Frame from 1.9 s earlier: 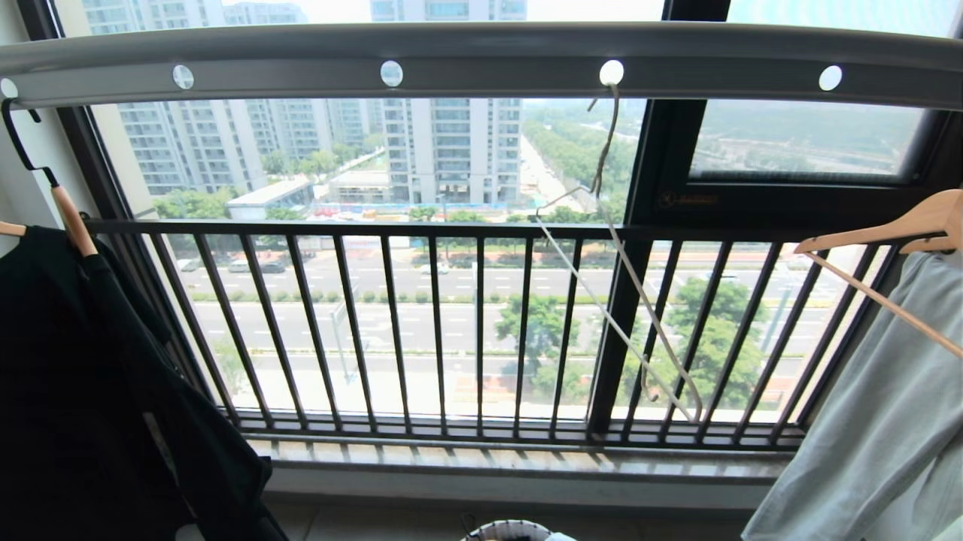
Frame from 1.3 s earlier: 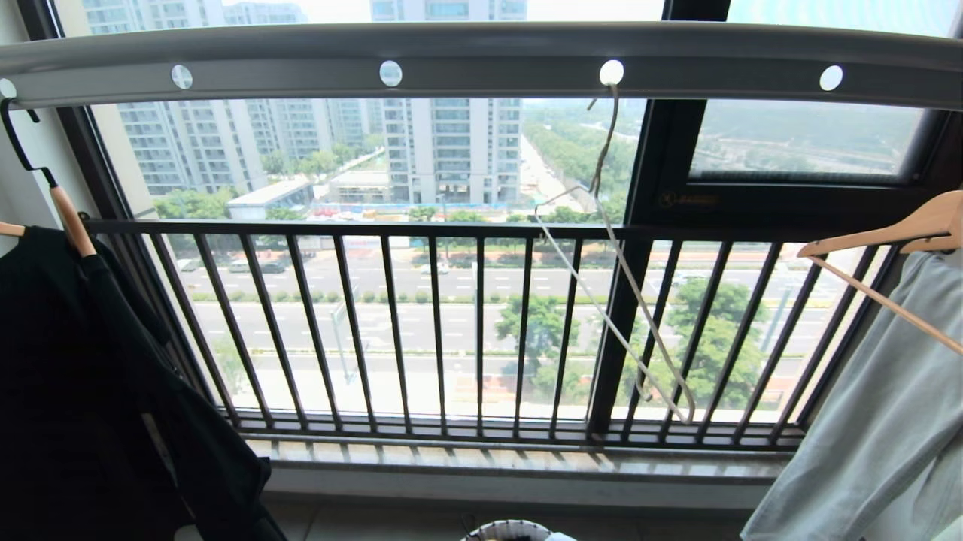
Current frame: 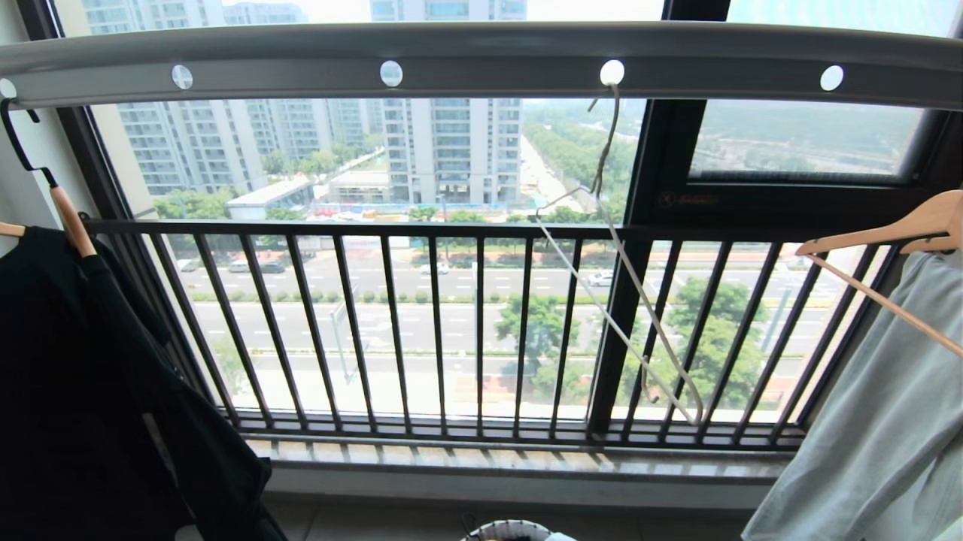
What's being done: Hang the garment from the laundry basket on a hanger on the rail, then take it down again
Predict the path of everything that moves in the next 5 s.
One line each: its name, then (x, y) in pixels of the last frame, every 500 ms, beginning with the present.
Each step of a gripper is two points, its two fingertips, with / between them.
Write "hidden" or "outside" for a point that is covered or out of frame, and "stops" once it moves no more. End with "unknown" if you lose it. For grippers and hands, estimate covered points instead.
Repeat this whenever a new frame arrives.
robot's right gripper: outside outside outside (891, 263)/(891, 263) (675, 263)/(702, 258) (586, 268)/(662, 254) (553, 269)/(638, 255) (553, 280)/(637, 262) (567, 278)/(617, 266) (596, 267)/(599, 266) (604, 265)/(608, 264)

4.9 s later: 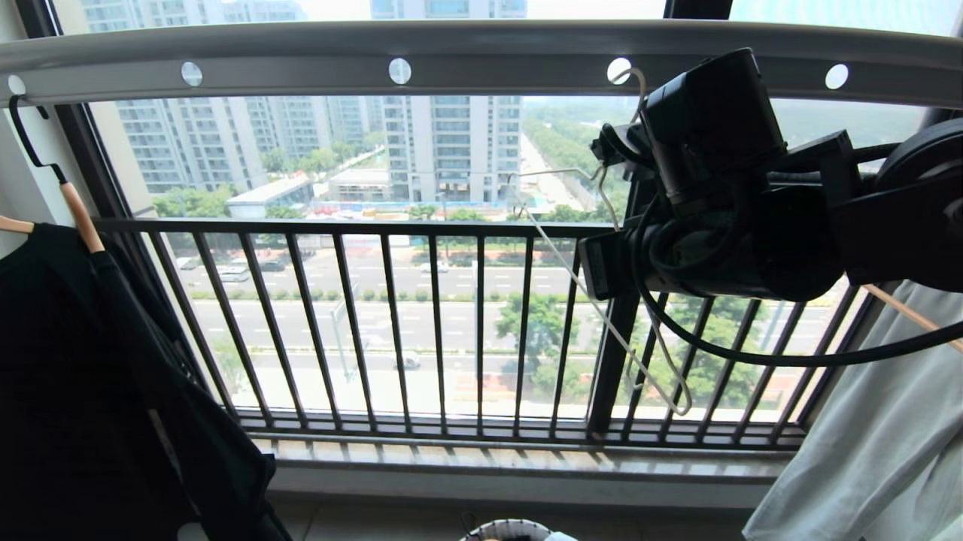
beige wire hanger: (611, 245) (627, 240) (647, 235) (693, 235) (701, 317) (701, 376) (674, 341) (679, 332) (686, 325) (690, 320) (692, 317)
robot's right gripper: (602, 264)/(606, 263) (615, 260)/(619, 259) (629, 252)/(633, 251) (674, 255)/(679, 254) (742, 377)/(746, 375) (728, 436)/(730, 433) (659, 367)/(661, 365) (665, 363)/(667, 361) (673, 360)/(675, 358) (677, 357)/(679, 355) (679, 355)/(681, 353)

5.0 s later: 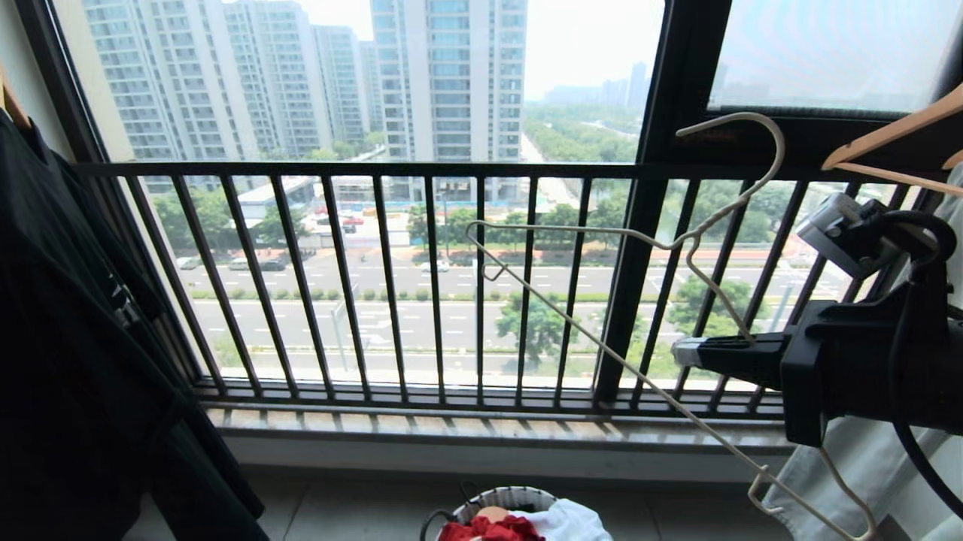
beige wire hanger: (692, 317) (696, 314) (698, 313) (700, 313) (701, 312) (704, 309) (706, 306) (708, 308) (708, 317) (710, 314) (713, 310)
red T-shirt with white lettering: (491, 532) (489, 526) (485, 517) (481, 506) (479, 493) (479, 491) (479, 490) (479, 490) (479, 490) (479, 487) (480, 479)
robot's right gripper: (679, 355)/(681, 353) (683, 353)/(685, 351) (687, 351)/(689, 349) (687, 353)/(689, 351) (687, 354)/(689, 351) (690, 353)/(692, 350) (692, 349)/(694, 346) (697, 345)/(699, 343) (698, 357)/(700, 355) stops

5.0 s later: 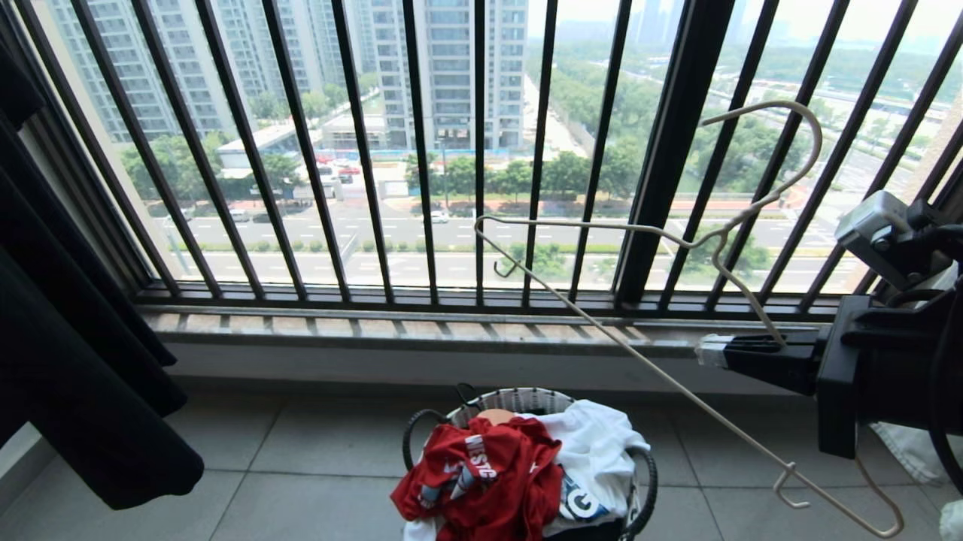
beige wire hanger: (713, 310) (719, 294) (726, 283) (733, 273) (739, 269) (745, 264) (753, 257) (763, 250) (769, 243) (781, 230) (791, 223)
red T-shirt with white lettering: (480, 479) (480, 470) (480, 462) (480, 456) stops
robot's left gripper: outside outside outside outside outside outside outside outside (185, 406)/(188, 407) (416, 396)/(419, 398) (463, 412)/(487, 425)
robot's right gripper: (702, 354)/(704, 352) (708, 343)/(710, 340) (716, 333)/(718, 330) (723, 329)/(725, 326) (732, 322)/(734, 319) (732, 323)/(734, 321) (735, 319)/(737, 317) (751, 305)/(753, 302) (750, 309)/(752, 306) (764, 288)/(766, 286) (768, 282)/(771, 280)

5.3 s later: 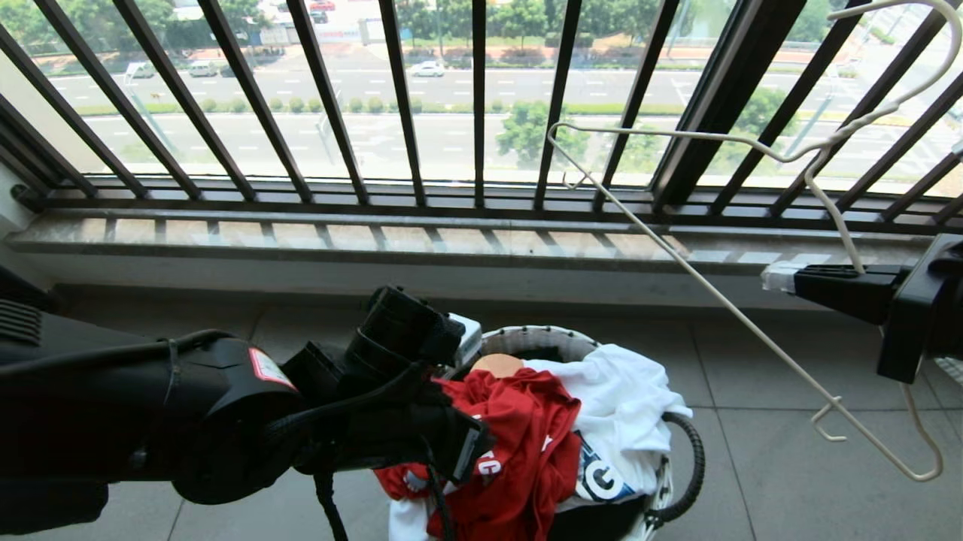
red T-shirt with white lettering: (480, 451) (481, 451) (481, 450) (480, 449) (462, 440) (461, 446) (459, 453) stops
robot's left gripper: (455, 417)/(499, 442) (452, 410)/(511, 444) (458, 422)/(496, 445) (440, 412)/(442, 414) (358, 387)/(361, 388) (357, 426)/(359, 428) (402, 522)/(404, 525) (390, 536)/outside (375, 484)/outside (378, 433)/(426, 499) (439, 432)/(441, 434)

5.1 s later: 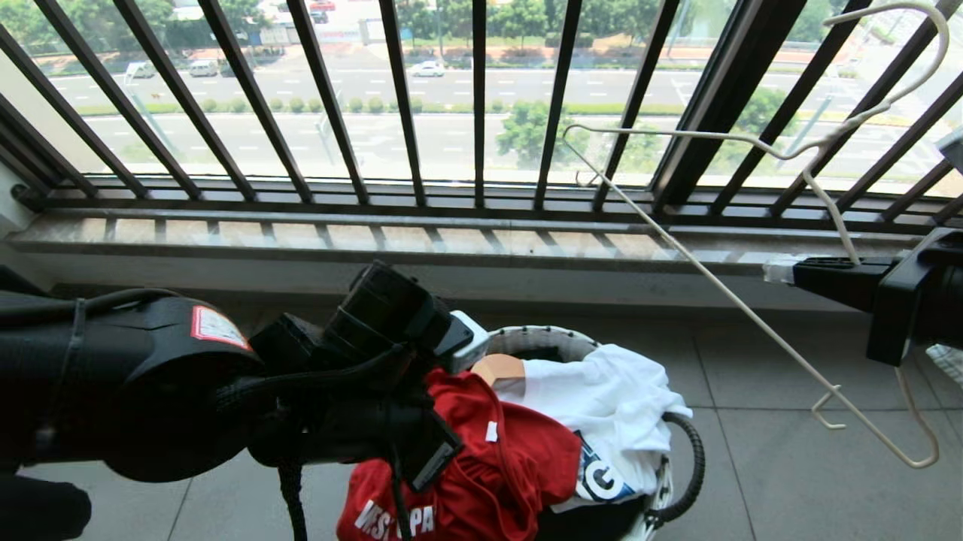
beige wire hanger: (791, 219) (794, 218) (798, 216) (802, 213) (806, 210) (808, 208) (811, 207) (812, 205) stops
robot's left gripper: (446, 424)/(448, 426) (471, 354)/(481, 369) (459, 334)/(483, 377) (448, 339)/(477, 392) (432, 322)/(464, 375) (425, 321)/(459, 376) (429, 332)/(461, 388) (435, 342)/(455, 377) (443, 351)/(444, 352) (442, 331)/(444, 332) (438, 332)/(440, 334)
robot's right gripper: (770, 274)/(773, 272) (772, 274)/(775, 272) (774, 273)/(776, 272) (777, 271)/(779, 269) (779, 270)/(781, 268) (782, 269)/(784, 267) (782, 268)/(785, 266) stops

